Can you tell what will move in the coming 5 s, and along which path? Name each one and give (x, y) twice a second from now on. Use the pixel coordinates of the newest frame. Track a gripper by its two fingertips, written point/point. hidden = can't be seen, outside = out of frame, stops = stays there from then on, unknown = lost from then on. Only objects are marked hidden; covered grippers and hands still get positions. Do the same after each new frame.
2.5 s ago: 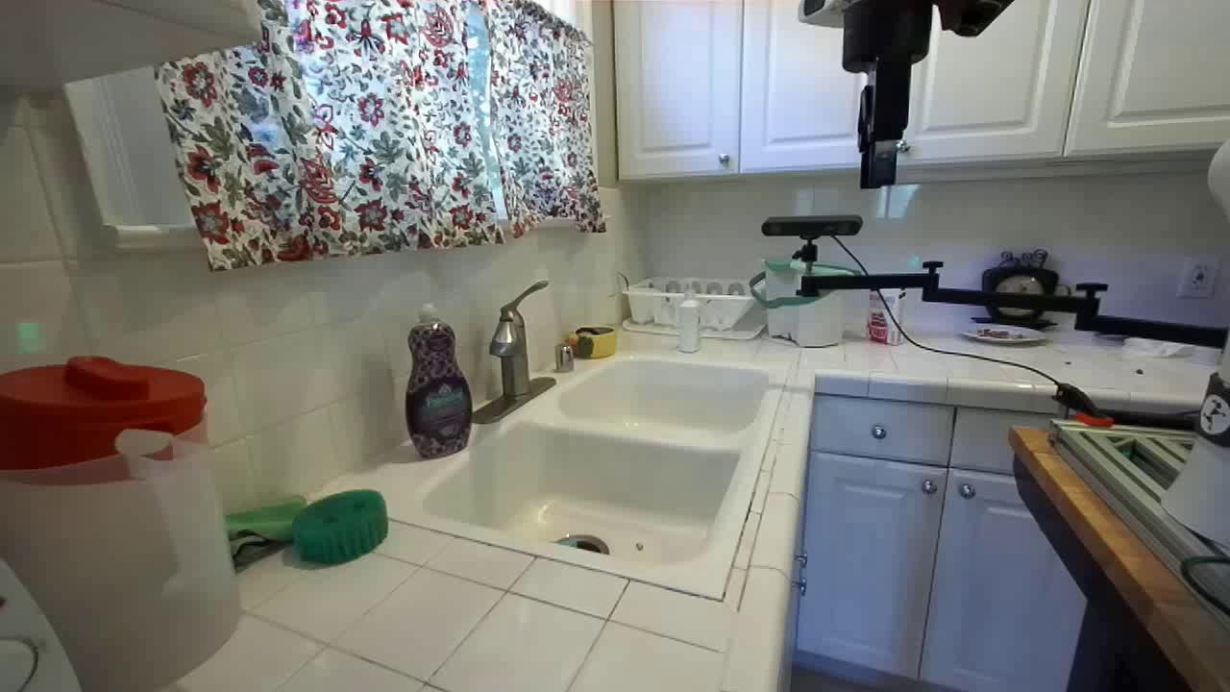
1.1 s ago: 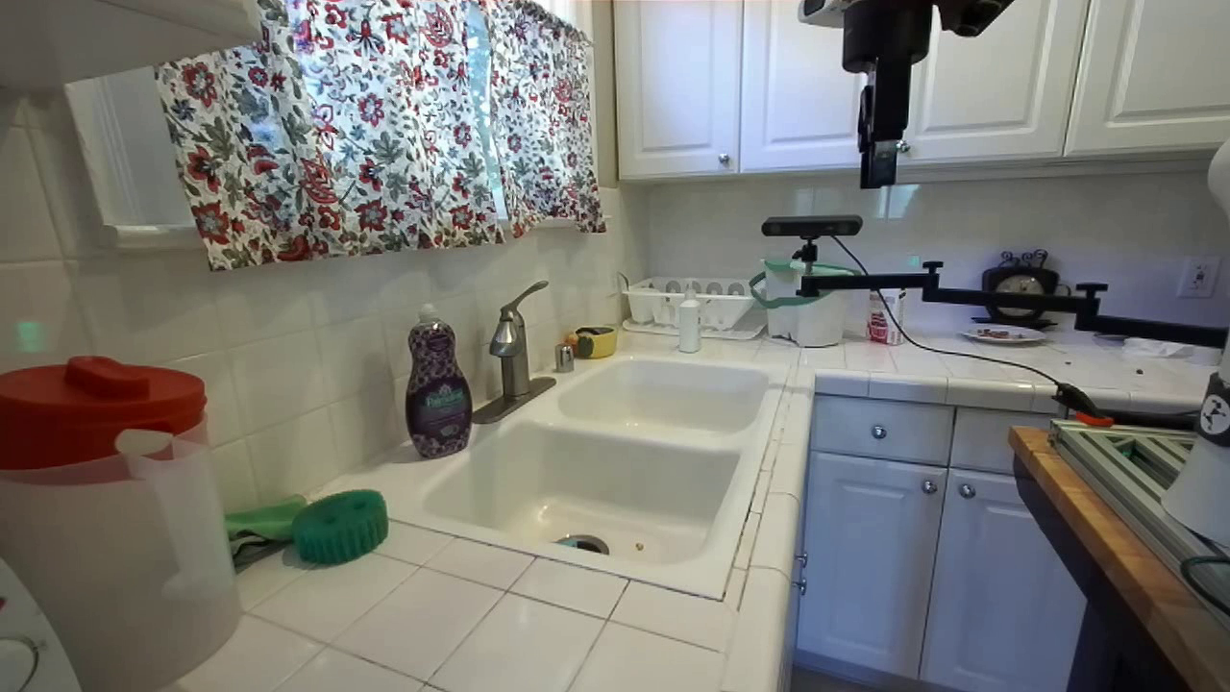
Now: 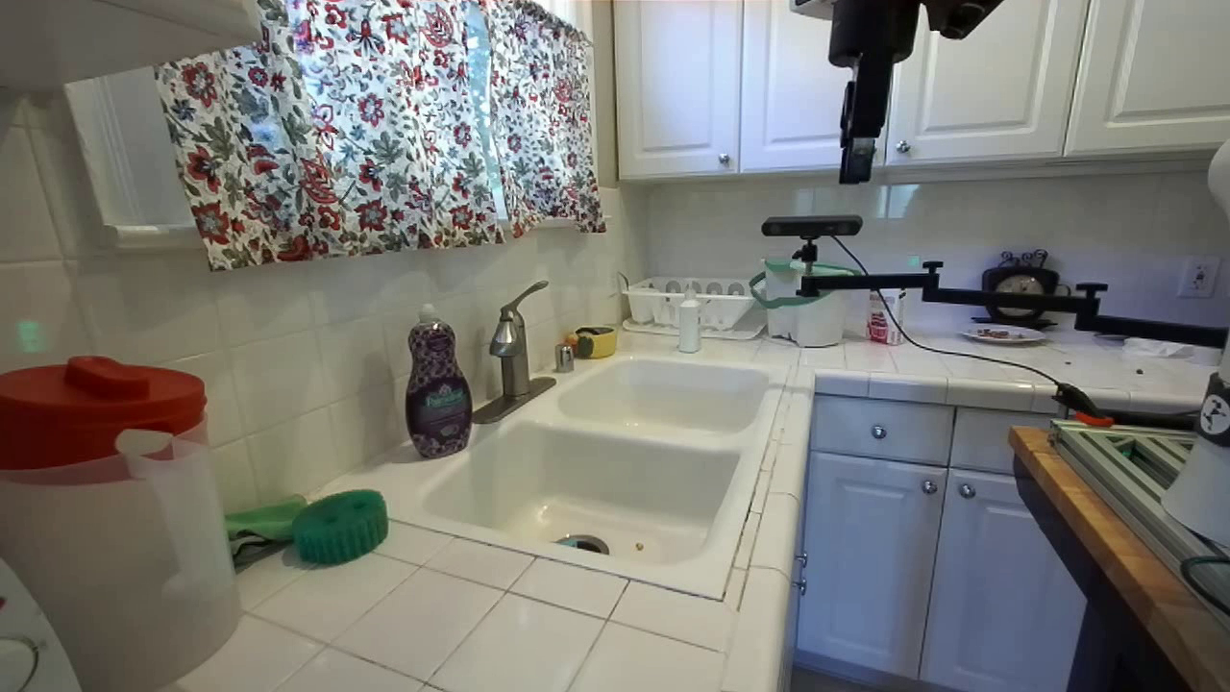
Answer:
gripper: (848, 183)/(856, 182) (767, 175)/(769, 179) (678, 177)/(676, 184) (628, 184)/(627, 195) (621, 188)/(619, 199) (563, 246)/(558, 265) (537, 268)/(532, 293) (525, 281)/(519, 307) (527, 318)/(522, 345) (475, 353)/(472, 384) (458, 388)/(459, 420)

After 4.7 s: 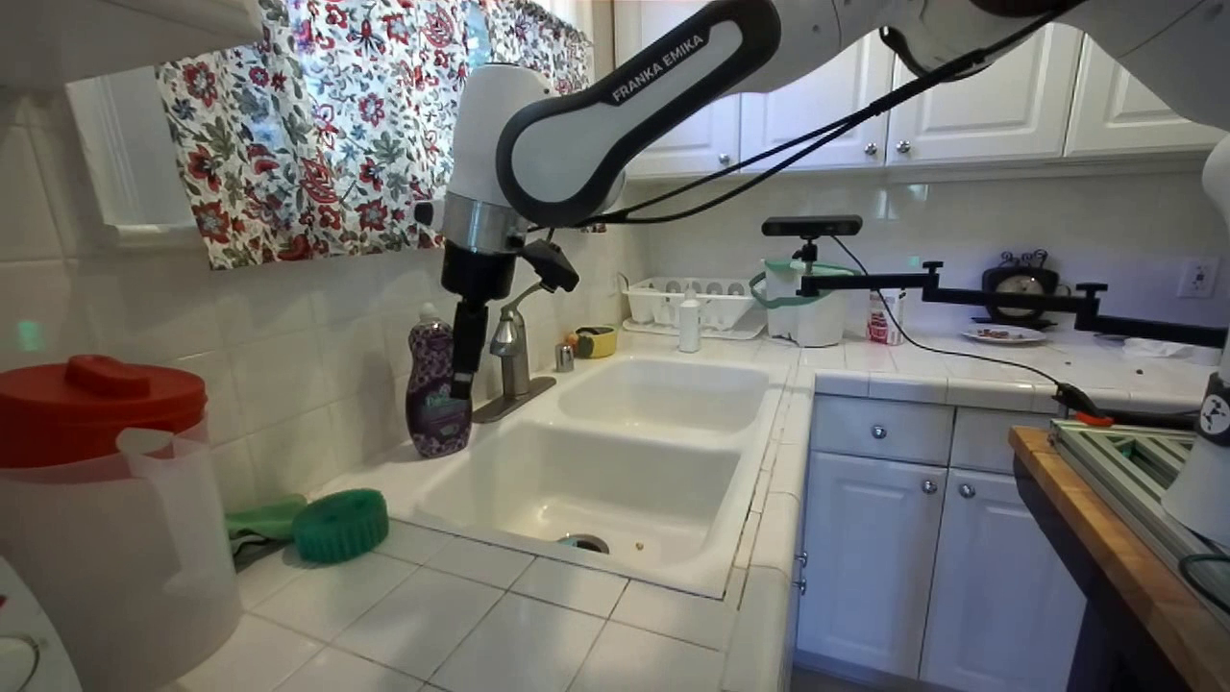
gripper: (463, 366)/(460, 397) (455, 387)/(456, 419) (459, 392)/(460, 425) (426, 409)/(423, 447) (409, 420)/(403, 460) (408, 421)/(402, 461) (424, 423)/(417, 461) (404, 426)/(394, 467) (400, 456)/(395, 499) (399, 465)/(406, 508) (397, 466)/(405, 509)

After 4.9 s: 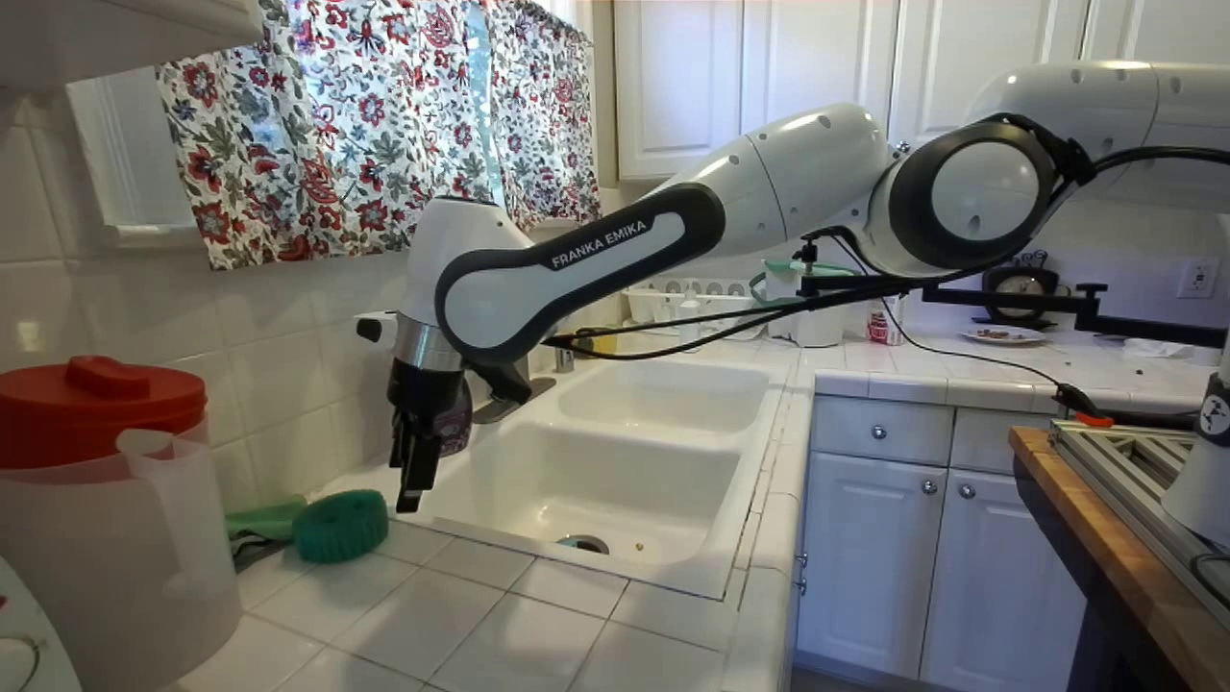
gripper: (398, 467)/(407, 509) (370, 485)/(376, 534) (362, 505)/(374, 559) (352, 493)/(376, 550) (364, 475)/(389, 531) (367, 473)/(392, 529) (371, 463)/(397, 519) (349, 474)/(376, 534) (355, 489)/(372, 529) (362, 510)/(364, 515) (352, 537)/(352, 538)

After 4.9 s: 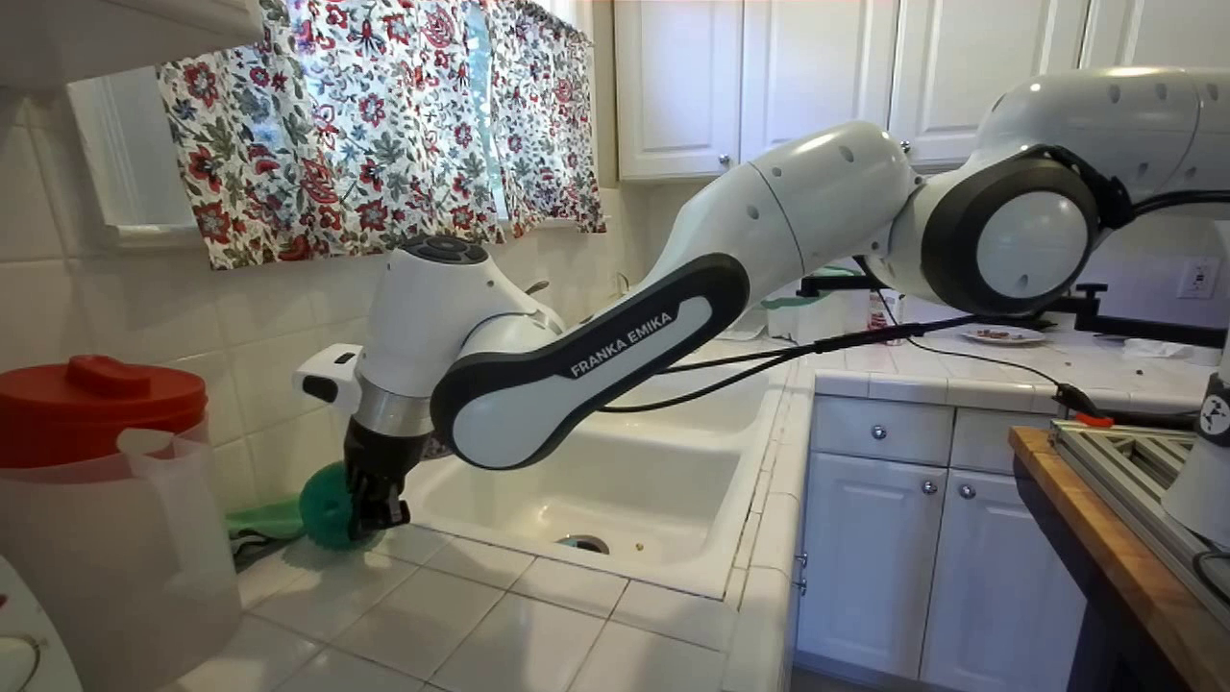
round green scrub sponge: (342, 506) (317, 529) stops
gripper: (357, 532)/(357, 533) (334, 538)/(340, 550) (336, 511)/(357, 557) (350, 489)/(385, 542) (341, 485)/(378, 536) (337, 486)/(377, 539) (348, 483)/(388, 537) (368, 469)/(404, 521) (343, 488)/(385, 542) (346, 506)/(380, 539) (360, 521)/(365, 525)

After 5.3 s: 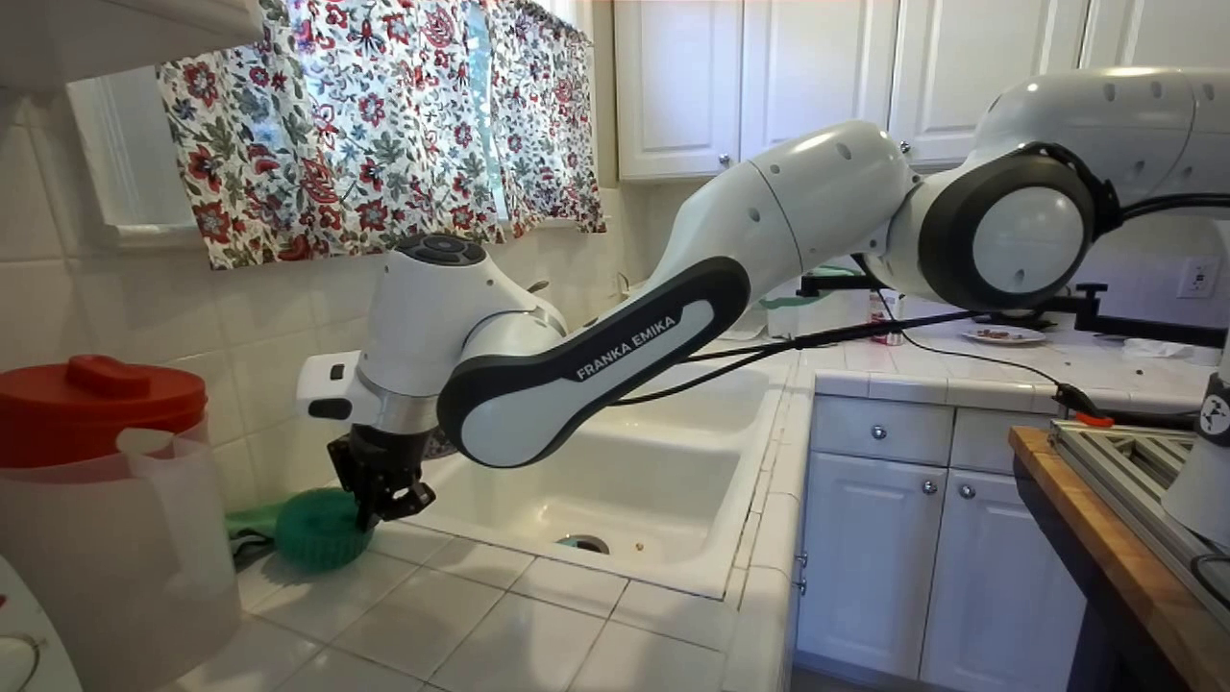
round green scrub sponge: (323, 529) (327, 542) (332, 554) (330, 556) (317, 549) (318, 549) (337, 554) (356, 560) (364, 566) (373, 572) (431, 582)
gripper: (365, 523)/(366, 524) (335, 532)/(336, 533) (361, 574)/(363, 575) (376, 581)/(377, 582) (356, 535)/(357, 536) (356, 538)/(357, 539) (384, 564)/(384, 565) (392, 570)/(392, 571) (376, 580)/(376, 581) (402, 567)/(402, 568) (465, 594)/(465, 596)

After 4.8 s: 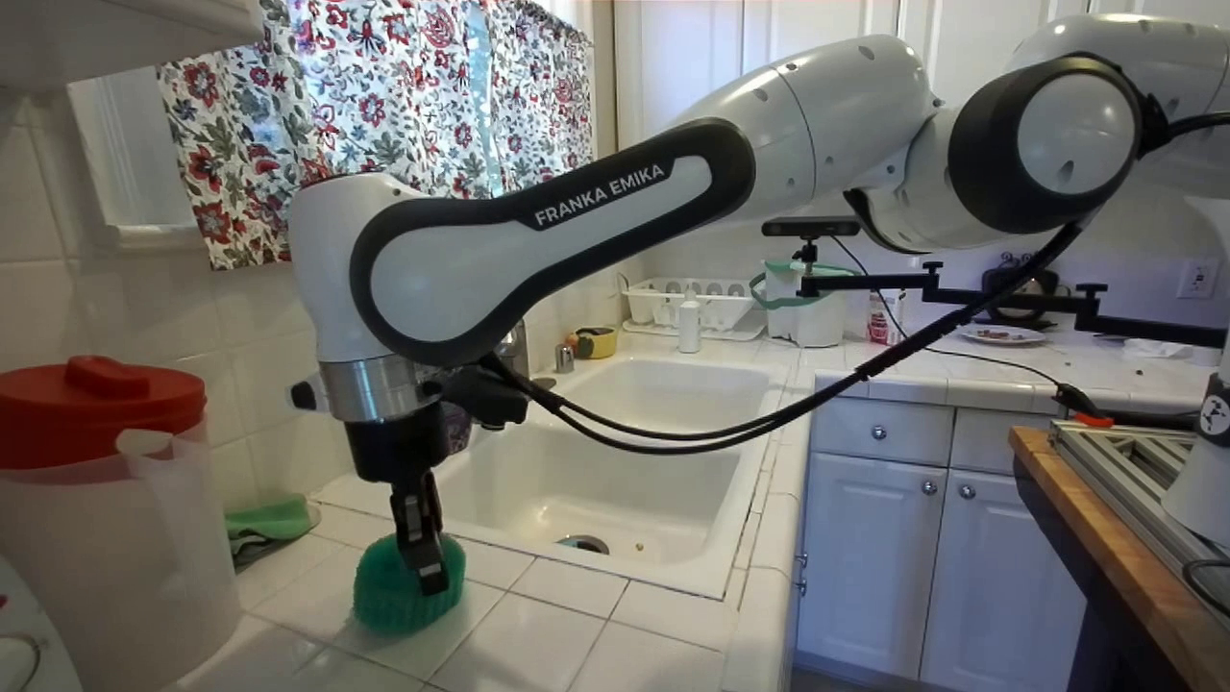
round green scrub sponge: (409, 582) (464, 582) (482, 582) (487, 579) (508, 568) (514, 575) (507, 596) (502, 613) stops
gripper: (435, 583)/(435, 584) (498, 592)/(498, 594) (500, 591)/(499, 592) (502, 591)/(502, 593) (536, 601)/(536, 606) (564, 601)/(564, 605) (566, 581)/(566, 583) (558, 550)/(562, 586) (509, 509)/(516, 573) (466, 558)/(468, 604) (454, 581)/(454, 584)

